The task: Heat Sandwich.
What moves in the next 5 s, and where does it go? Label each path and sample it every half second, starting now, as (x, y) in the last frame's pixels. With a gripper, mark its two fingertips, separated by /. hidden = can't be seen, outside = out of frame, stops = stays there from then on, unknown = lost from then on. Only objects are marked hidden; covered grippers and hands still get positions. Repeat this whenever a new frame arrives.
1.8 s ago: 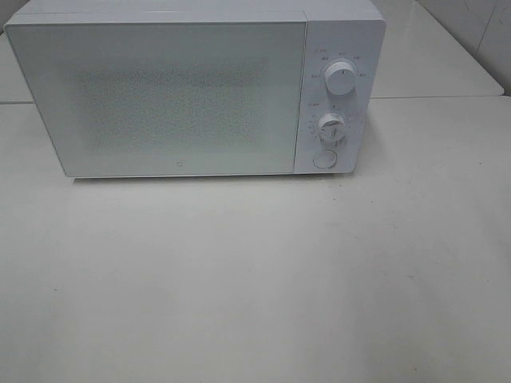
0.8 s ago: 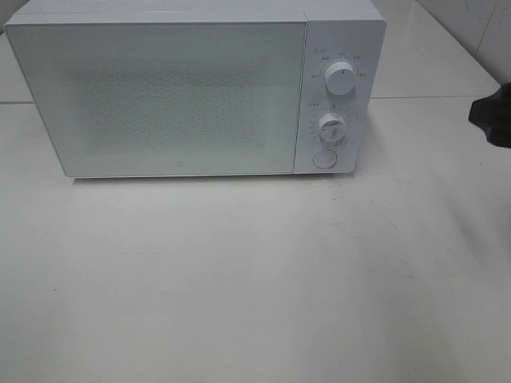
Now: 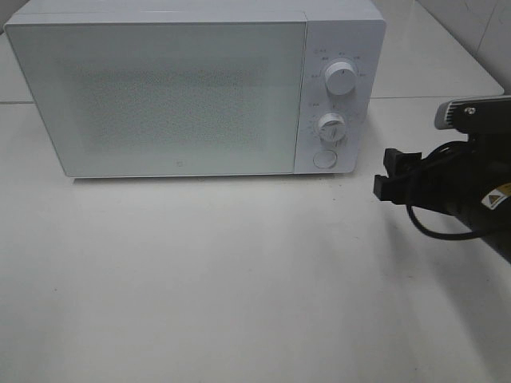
black robot gripper: (376, 185)/(387, 156) (330, 207)/(345, 176) (331, 199)/(344, 171) (351, 190)/(349, 162) (370, 207)/(364, 164) (370, 195)/(366, 183) (343, 180)/(340, 170) (328, 168)/(326, 161) (324, 163)/(323, 157) stops

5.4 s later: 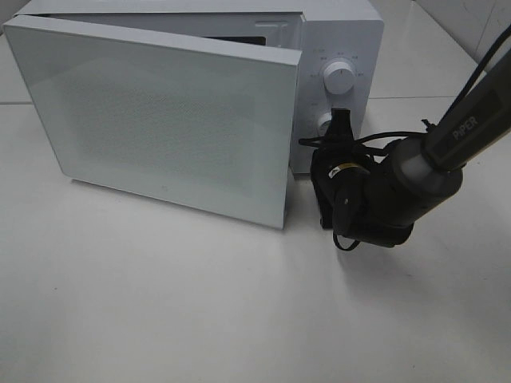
white microwave door: (162, 118) (117, 157) (93, 178) (89, 182) stops
black robot gripper: (319, 163)/(319, 157) (319, 163)/(319, 157) (319, 162)/(319, 156) (321, 165)/(321, 159) (323, 172)/(323, 166) (324, 184)/(323, 178) (326, 204)/(327, 197) (335, 232)/(337, 222) (346, 254)/(344, 246) (357, 256)/(353, 249) (377, 264)/(373, 258)

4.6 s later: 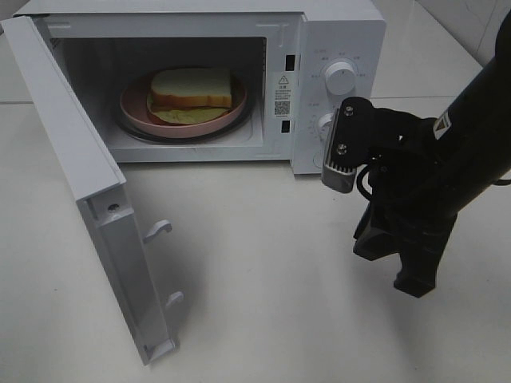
pink plate with sandwich: (184, 103) (184, 103) (184, 103) (184, 103) (184, 103) (184, 103) (184, 103) (184, 103) (184, 103) (184, 103) (194, 95)
black robot gripper: (359, 255)/(355, 248) (382, 266)/(378, 261) (352, 242)/(350, 236) (323, 218)/(322, 211) (287, 195)/(287, 188) (261, 181)/(262, 168) (235, 167)/(236, 148) (213, 155)/(215, 131) (210, 150)/(212, 128) (207, 146)/(209, 124) (207, 135)/(208, 124)

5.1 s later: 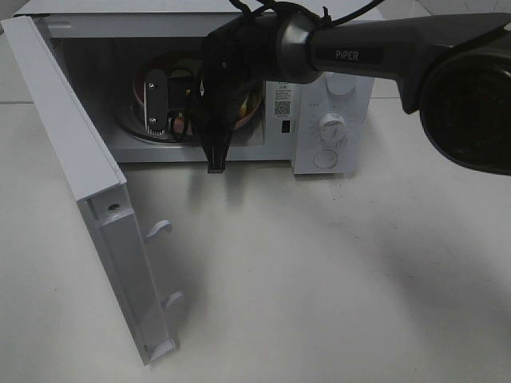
pink plate with sandwich: (197, 93) (197, 98) (194, 105) (187, 107) (188, 115) (208, 135) (237, 153) (266, 161) (294, 169) (358, 173) (422, 177)
black robot gripper: (208, 132)/(208, 124) (211, 136)/(212, 127) (218, 142)/(220, 133) (223, 142)/(225, 133) (232, 149)/(235, 139) (261, 168)/(263, 158) (298, 184)/(301, 174) (335, 191)/(338, 180) (372, 197)/(374, 186) outside outside

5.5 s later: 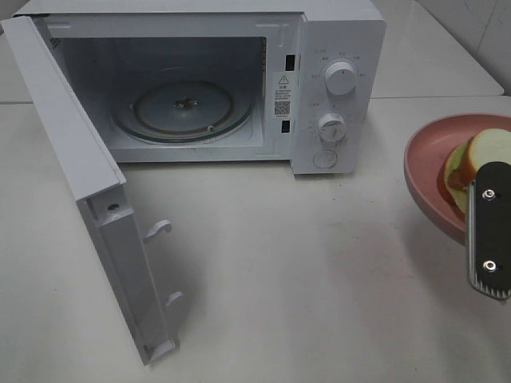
pink plate with sandwich: (485, 180) (505, 188) (504, 210) (501, 207) hidden hidden hidden hidden hidden (507, 259) (503, 247)
black robot gripper: outside outside outside (501, 237)/(506, 226) (505, 243)/(509, 231) outside outside (502, 278)/(509, 264) (495, 286)/(509, 267) (488, 294)/(508, 271) (472, 278)/(500, 258)

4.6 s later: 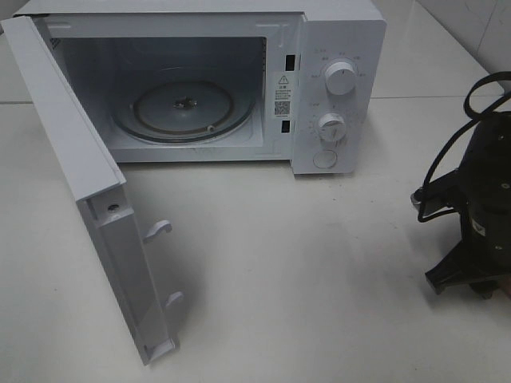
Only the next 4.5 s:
pink plate with sandwich: (507, 259) (503, 247) stops
black robot gripper: (487, 295)/(508, 271) (468, 277)/(498, 260) (450, 272)/(489, 266) outside outside outside outside outside outside outside

